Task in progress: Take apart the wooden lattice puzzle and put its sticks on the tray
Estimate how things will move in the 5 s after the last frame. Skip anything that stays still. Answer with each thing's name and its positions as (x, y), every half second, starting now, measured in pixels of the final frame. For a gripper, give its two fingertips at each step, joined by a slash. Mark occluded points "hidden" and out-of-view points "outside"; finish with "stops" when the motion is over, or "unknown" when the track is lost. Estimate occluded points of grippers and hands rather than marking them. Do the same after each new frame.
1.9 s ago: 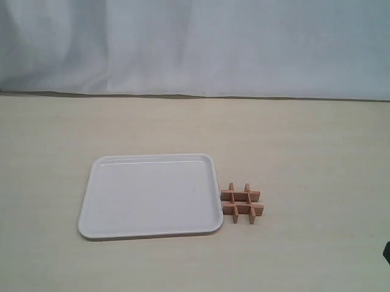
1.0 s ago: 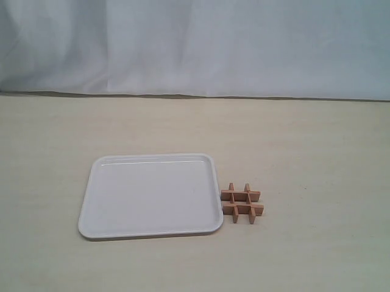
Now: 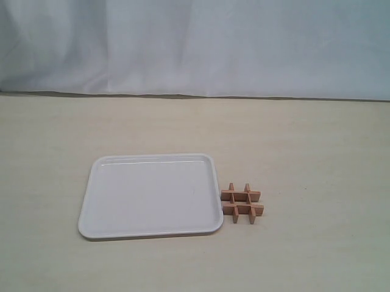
robot's right gripper: outside (344, 93)/(347, 93) (265, 216)/(268, 215) (257, 222)/(268, 218) (260, 207)/(278, 198) (266, 214)/(282, 204) (275, 213)/(280, 194) (264, 222)/(263, 203) (261, 218)/(259, 199) (262, 225)/(259, 206) (263, 215)/(262, 211)

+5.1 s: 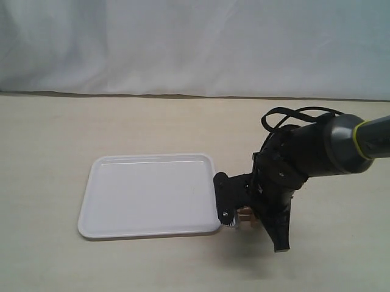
notched wooden stick: (245, 211) (251, 211) (252, 199) (253, 184) hidden hidden hidden (121, 175) stops
notched wooden stick: (235, 207) (241, 210) (242, 210) (242, 210) hidden hidden hidden (242, 210) stops
robot's right gripper: (263, 215)/(263, 211) (272, 215)/(271, 211) (274, 209)/(273, 205) (262, 168)/(261, 164) (179, 167)/(179, 163) (139, 168)/(139, 164) (127, 178)/(133, 153) (171, 144)/(185, 130) (248, 150)/(250, 149) (274, 199)/(278, 198) (256, 216)/(279, 211)

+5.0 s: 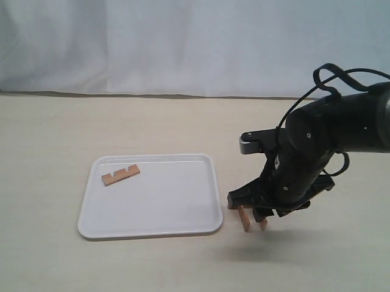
notched wooden stick: (247, 202) (247, 202) (246, 202) (247, 201) (250, 197) (247, 179) hidden hidden (115, 189) stops
robot's right gripper: (256, 216)/(279, 211) (270, 201)/(281, 182) (268, 208)/(269, 187) (263, 199)/(263, 196) (270, 198)/(270, 195) (260, 175)/(260, 172) (146, 171)/(146, 168) (131, 187)/(132, 178) (121, 177)/(129, 150) (199, 152)/(217, 135) (261, 182)/(283, 172)

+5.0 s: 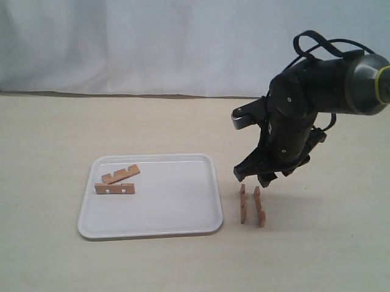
notched wooden stick: (260, 207) (260, 207) (260, 207) (261, 209) (270, 178) (161, 182) (138, 203) (129, 211) stops
robot's right gripper: (261, 182)/(283, 172) (252, 187)/(274, 179) (255, 192)/(265, 189) (254, 196)/(262, 195) (261, 164)/(265, 163) (131, 173)/(134, 170) (104, 215)/(115, 201) (118, 178)/(136, 157) (184, 167)/(203, 152) (228, 173)/(248, 163) (237, 191)/(258, 184)

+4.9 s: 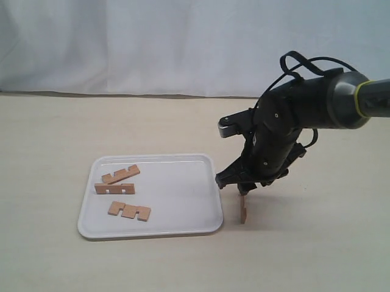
notched wooden stick: (243, 204) (243, 201) (242, 187) (188, 176) (147, 181) (144, 187) stops
robot's right gripper: (241, 190)/(262, 182) (230, 197)/(251, 191) (238, 193)/(241, 193) (170, 149)/(173, 148) (146, 174)/(149, 173) (141, 152)/(159, 144) (233, 173)/(235, 171) outside outside outside outside

